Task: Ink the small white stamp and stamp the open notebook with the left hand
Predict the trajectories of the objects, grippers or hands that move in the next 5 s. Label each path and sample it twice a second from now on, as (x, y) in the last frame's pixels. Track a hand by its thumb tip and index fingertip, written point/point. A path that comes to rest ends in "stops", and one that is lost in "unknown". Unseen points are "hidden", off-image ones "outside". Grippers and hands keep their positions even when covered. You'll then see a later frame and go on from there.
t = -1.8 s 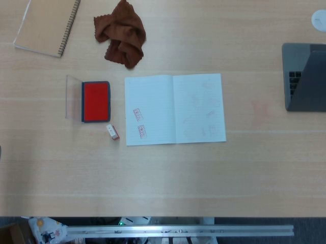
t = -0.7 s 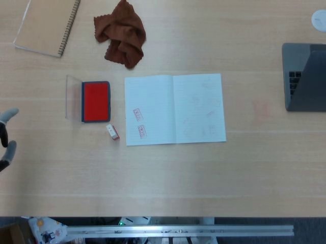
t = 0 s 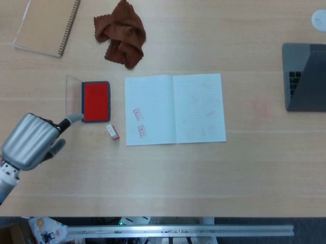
left robot hand: (63, 140)/(83, 116) (84, 140)/(107, 121) (98, 136)/(115, 123) (102, 136)/(118, 123) (105, 136)/(121, 125) (107, 136)/(123, 127) (108, 135)/(121, 128) (108, 135)/(117, 130) stops

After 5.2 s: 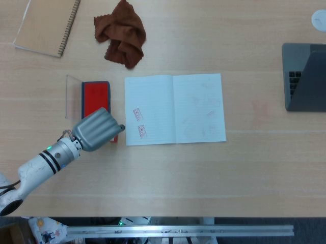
small white stamp: (113, 135) (113, 117) (108, 107) (106, 102) (103, 100) hidden hidden hidden hidden hidden (113, 115)
left robot hand: (108, 135)/(118, 131) (108, 118)/(118, 113) (104, 107)/(114, 102) (102, 103)/(111, 98) (99, 101)/(108, 97) (97, 102)/(106, 97) (97, 102)/(106, 98) (99, 102)/(108, 98) (99, 101)/(108, 97) (100, 103)/(109, 99) (109, 115)/(120, 110)

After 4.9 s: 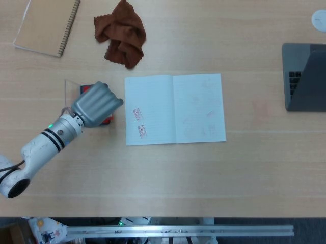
small white stamp: (108, 113) (135, 126) (135, 109) (135, 98) (137, 96) hidden hidden hidden hidden (130, 109) (119, 124)
open lined notebook: (174, 109) (174, 109) (174, 109) (174, 109) (174, 109) (174, 109) (174, 109) (173, 110) (172, 113) stops
left robot hand: (104, 113)/(115, 107) (131, 126)/(142, 120) (131, 109)/(141, 103) (131, 98)/(141, 92) (133, 97)/(143, 92) (134, 98)/(144, 93) (134, 98)/(144, 93) (134, 97)/(144, 92) (132, 101)/(142, 96) (126, 108)/(137, 103) (115, 124)/(125, 118)

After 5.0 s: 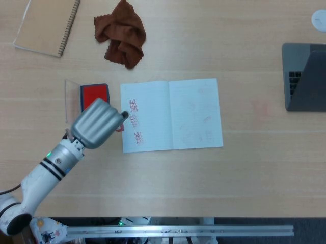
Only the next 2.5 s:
small white stamp: (119, 124) (104, 136) (98, 138) hidden hidden (101, 141)
left robot hand: (115, 124)/(125, 118) (100, 137)/(111, 132) (94, 140)/(104, 135) (98, 142)/(108, 137) (97, 143)/(112, 134) (89, 141)/(105, 127)

